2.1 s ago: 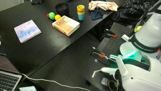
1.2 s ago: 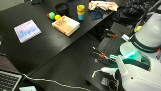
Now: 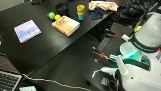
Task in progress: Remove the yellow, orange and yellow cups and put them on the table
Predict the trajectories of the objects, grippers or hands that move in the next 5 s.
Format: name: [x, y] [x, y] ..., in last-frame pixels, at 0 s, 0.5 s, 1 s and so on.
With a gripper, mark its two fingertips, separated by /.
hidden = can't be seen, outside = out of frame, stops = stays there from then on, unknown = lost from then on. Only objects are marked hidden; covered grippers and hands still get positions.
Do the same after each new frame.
yellow cup: [81, 10] [81, 10] [81, 10] [81, 9] [81, 9] [81, 8] [80, 4] [76, 1] [73, 5] [73, 10] [74, 13]
gripper: outside/[84, 0] [84, 0]/[79, 5] [81, 6]/[75, 10] [79, 7]/[75, 11] [78, 9]/[77, 10] [79, 9]/[79, 9] [78, 1]/[78, 2] outside [70, 4]/[70, 5] [71, 10]/[71, 11] [72, 13]/[72, 13]

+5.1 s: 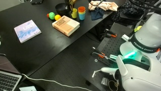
orange cup: [82, 11] [82, 11] [82, 11] [82, 11] [82, 11] [82, 11] [82, 11] [83, 10] [81, 6] [79, 3] [78, 4]
gripper: [72, 13]/[72, 13] [74, 8]/[70, 12] [78, 2]/[72, 6] [79, 6]/[72, 11] [83, 7]/[76, 12] [82, 8]/[76, 12] [80, 10]/[78, 12] [80, 11]/[79, 11] [79, 5]/[78, 6] outside/[75, 0] [76, 3]/[76, 3]

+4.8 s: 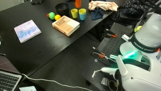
orange cup: [78, 3] [79, 5] [78, 6] [78, 7] stops
gripper: [75, 1]/[75, 2] [77, 5]/[76, 5] [76, 6]/[76, 7] [77, 5]/[75, 7] outside/[73, 3] outside/[71, 3] [83, 6]/[76, 10] [84, 8]/[77, 11] [83, 9]/[76, 12] [81, 11]/[76, 13] [80, 14]/[79, 14]

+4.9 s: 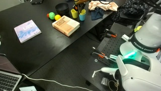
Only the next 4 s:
yellow cup: [82, 14] [83, 12] [83, 11] [82, 6] [84, 3] [86, 3] [86, 8] [86, 9] [85, 10]
gripper: [80, 13]/[79, 14] [80, 13]/[80, 14] [80, 10]/[80, 10] [79, 5]/[79, 5] outside/[80, 0] [84, 2]/[83, 2] [84, 7]/[84, 7] [84, 9]/[82, 10] [86, 4]/[81, 7]

